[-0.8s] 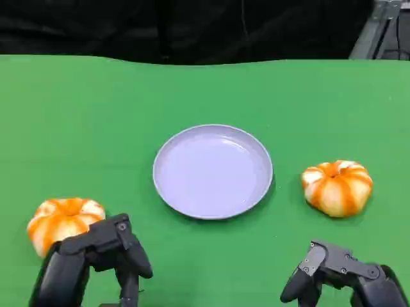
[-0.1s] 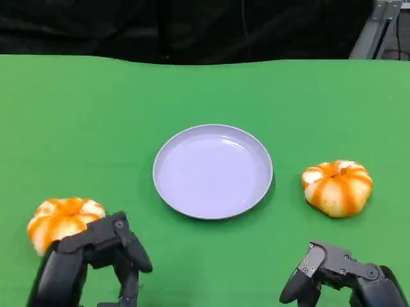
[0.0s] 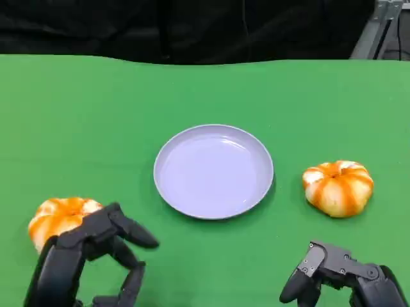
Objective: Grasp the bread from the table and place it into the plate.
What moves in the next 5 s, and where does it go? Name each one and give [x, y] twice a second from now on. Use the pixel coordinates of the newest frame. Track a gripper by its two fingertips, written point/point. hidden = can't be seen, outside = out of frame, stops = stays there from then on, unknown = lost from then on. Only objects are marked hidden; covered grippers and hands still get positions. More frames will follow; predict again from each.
orange striped bread bun: [66, 227] [66, 227] [66, 227] [67, 226] [77, 194] [146, 157] [198, 140] [205, 155] [209, 163] stops
left gripper: [142, 263]/[158, 245] [113, 252]/[120, 214] [88, 244]/[88, 193] [85, 241]/[89, 203] [103, 202]/[105, 178] [171, 166]/[176, 144] [219, 153]/[233, 124] [218, 170]/[238, 123] [200, 178]/[224, 117] [160, 201]/[182, 155] [132, 234]/[150, 216]
right gripper: [306, 304]/[282, 300] [303, 302]/[279, 298] [300, 301]/[277, 297] [299, 302]/[276, 299] [299, 301]/[275, 298] [295, 305]/[272, 302] [292, 306]/[269, 305] [291, 306]/[267, 303] [288, 306]/[264, 303] [286, 306]/[262, 303] [294, 306]/[270, 302]

